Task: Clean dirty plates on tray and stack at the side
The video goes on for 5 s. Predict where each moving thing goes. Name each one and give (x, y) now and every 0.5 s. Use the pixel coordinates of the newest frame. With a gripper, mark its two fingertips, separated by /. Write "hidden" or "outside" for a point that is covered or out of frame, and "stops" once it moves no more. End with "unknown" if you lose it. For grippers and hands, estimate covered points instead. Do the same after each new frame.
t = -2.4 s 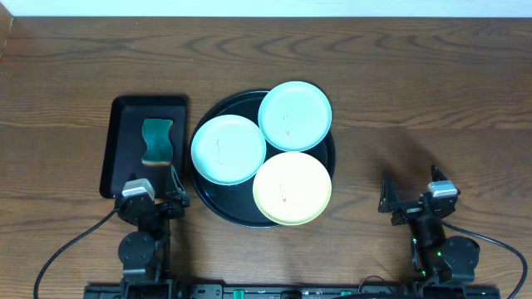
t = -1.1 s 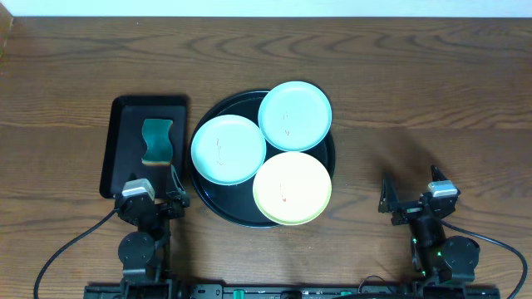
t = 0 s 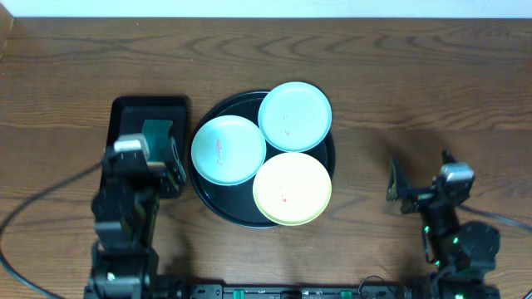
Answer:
robot's left gripper: (132, 143)/(171, 140) (133, 109)/(173, 110) (152, 102)/(189, 104) (129, 114)/(167, 107) (103, 129)/(140, 116) (103, 130)/(140, 117) (103, 130)/(140, 117) (117, 134)/(150, 128) (140, 143)/(164, 141) (151, 141)/(166, 140) (158, 140)/(159, 140)
robot's right gripper: (392, 159)/(441, 152) (383, 118)/(427, 110) (375, 96)/(414, 94) (324, 99)/(350, 100) (272, 119)/(280, 120) (266, 146)/(270, 146) (264, 151)/(265, 151) stops

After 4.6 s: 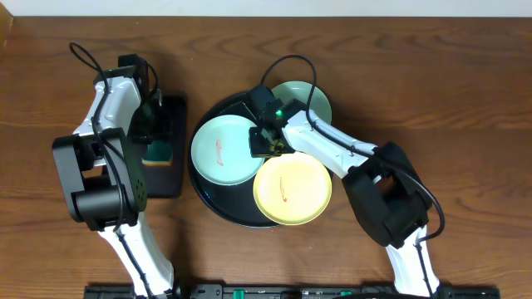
green sponge: (157, 142) (157, 143) (156, 130) (190, 133) (208, 139) (215, 144) (220, 148) (221, 147) (193, 136) (149, 130) (130, 135)
mint plate with long smear: (228, 149) (228, 149) (228, 149) (228, 149) (228, 149) (228, 149) (228, 150) (228, 153) (229, 154) (229, 150) (231, 139)
mint plate with red marks: (294, 116) (294, 116) (294, 116) (294, 116) (294, 116) (294, 116) (293, 116) (291, 113) (290, 112) (285, 110) (281, 109)
yellow plate: (292, 189) (292, 189) (292, 189) (292, 189) (292, 189) (292, 189) (293, 188) (297, 185) (298, 184) (299, 181) (300, 178)
robot's left gripper: (151, 141)/(165, 140) (158, 140)/(159, 140) (152, 126)/(154, 126) (188, 128)/(190, 128) (214, 146)/(216, 146) (236, 144)/(237, 143) (208, 144)/(209, 143) (231, 146)/(233, 146) (187, 121)/(188, 120) (125, 126)/(127, 125) (122, 127)/(124, 126)
robot's right gripper: (265, 150)/(265, 150) (265, 150)/(265, 150) (265, 150)/(265, 150) (265, 149)/(265, 149) (265, 149)/(265, 149) (265, 149)/(265, 149) (265, 149)/(265, 149) (266, 149)/(266, 149) (266, 149)/(266, 149) (259, 144)/(259, 144) (263, 118)/(263, 118)

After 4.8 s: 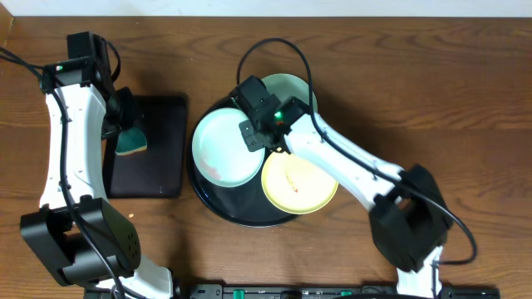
green sponge: (130, 135) (130, 135) (130, 135) (130, 135) (130, 135) (130, 135) (131, 134) (145, 129) (159, 125) (170, 121) (170, 121)
mint plate with long smear: (229, 147) (235, 129) (240, 114) (244, 136) (321, 91) (376, 121) (375, 134) (376, 136) stops
yellow plate: (300, 178) (300, 178) (300, 178) (300, 178) (300, 178) (300, 178) (300, 178) (300, 178) (300, 178) (300, 178) (290, 172)
robot's left gripper: (122, 127)/(124, 126) (122, 127)/(124, 126) (122, 127)/(124, 126) (122, 127)/(124, 126) (122, 127)/(124, 126) (122, 127)/(124, 126) (122, 127)/(124, 126) (125, 125)/(127, 125) (165, 119)/(167, 118) (165, 114)/(167, 114) (165, 114)/(167, 114)
robot's right gripper: (261, 131)/(261, 131) (258, 117)/(258, 117) (259, 110)/(259, 110) (265, 117)/(265, 117) (377, 87)/(377, 87) (417, 127)/(417, 127) (413, 141)/(414, 141) (401, 133)/(416, 137) (347, 152)/(361, 154) (334, 170)/(343, 170) (335, 169)/(335, 169)

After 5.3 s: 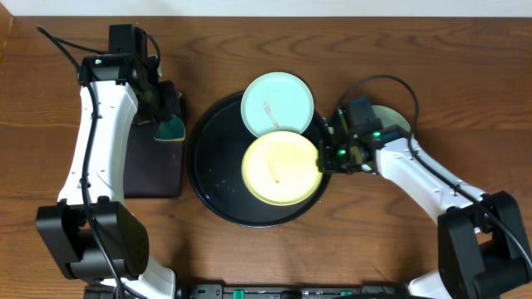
green sponge: (170, 121) (186, 132) (217, 153) (230, 161) (241, 168) (250, 177) (241, 170) (226, 147) (183, 134) (162, 134) (162, 134)
yellow plate: (282, 168) (260, 173) (254, 173) (254, 172) (254, 171) (254, 171) (254, 170) (254, 170) (252, 166) (254, 147) (265, 118)
robot's left gripper: (165, 114)/(167, 114) (170, 116)/(171, 115) (213, 147)/(215, 146) (244, 172)/(246, 172) (246, 162)/(248, 162) (247, 176)/(248, 176) (243, 158)/(245, 158) (220, 147)/(222, 147) (172, 123)/(174, 122) (153, 124)/(154, 124) (153, 124)/(154, 124)
robot's right gripper: (317, 163)/(317, 163) (291, 175)/(291, 175) (290, 174)/(290, 174) (290, 174)/(290, 174) (290, 174)/(290, 174) (290, 173)/(290, 173) (290, 173)/(290, 173) (290, 173)/(290, 173) (290, 164)/(290, 164) (295, 136)/(295, 136) (299, 116)/(299, 116)

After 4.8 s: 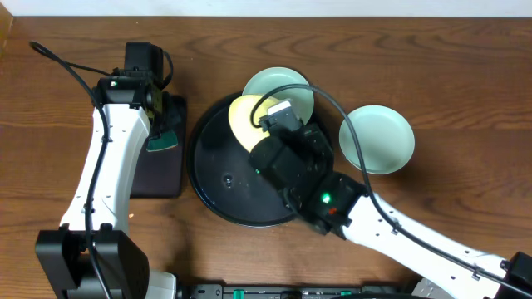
green sponge: (162, 134) (162, 134) (162, 134) (162, 134) (162, 134) (162, 134) (162, 134) (163, 133) (163, 133) (163, 133) (179, 134)
mint plate with red marks: (278, 102) (278, 102) (278, 102) (278, 102) (278, 102) (278, 102) (278, 102) (278, 102) (278, 102) (275, 109) (265, 125)
yellow plate: (263, 127) (271, 99) (289, 104) (307, 109) (365, 115) (376, 131) (373, 137) stops
robot's right gripper: (299, 120)/(299, 120) (304, 104)/(304, 104) (310, 114)/(310, 114) (319, 122)/(319, 122) (416, 125)/(416, 125) (413, 141)/(413, 141) (390, 127)/(406, 133) (315, 77)/(339, 74) (301, 90)/(314, 87) (304, 97)/(304, 97) (293, 130)/(293, 130)

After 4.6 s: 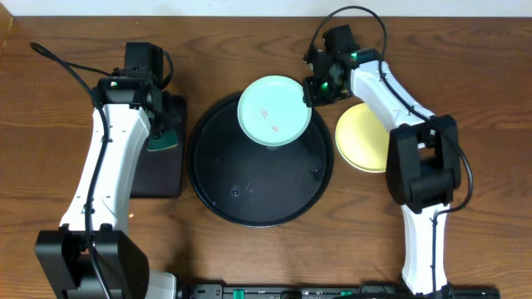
green sponge: (163, 133) (183, 134) (202, 134) (229, 143) (237, 146) (244, 150) (254, 157) (235, 155) (252, 144) (212, 140) (177, 128)
mint plate with red marks: (274, 110) (263, 128) (252, 146) (251, 147) (251, 147) (251, 147) (251, 147) (251, 147) (251, 147) (251, 147) (256, 137)
robot's left gripper: (153, 124)/(155, 123) (161, 124)/(163, 123) (197, 125)/(199, 124) (235, 142)/(237, 142) (251, 145)/(252, 145) (236, 144)/(238, 144) (255, 145)/(257, 145) (229, 150)/(231, 150) (249, 134)/(251, 134) (207, 132)/(209, 132) (164, 114)/(166, 113)
robot's right gripper: (306, 100)/(306, 100) (290, 140)/(290, 140) (284, 138)/(284, 138) (284, 138)/(284, 138) (284, 138)/(284, 138) (284, 138)/(284, 138) (284, 138)/(284, 138) (284, 138)/(284, 138) (284, 137)/(284, 137) (284, 137)/(284, 137) (290, 132)/(290, 132)

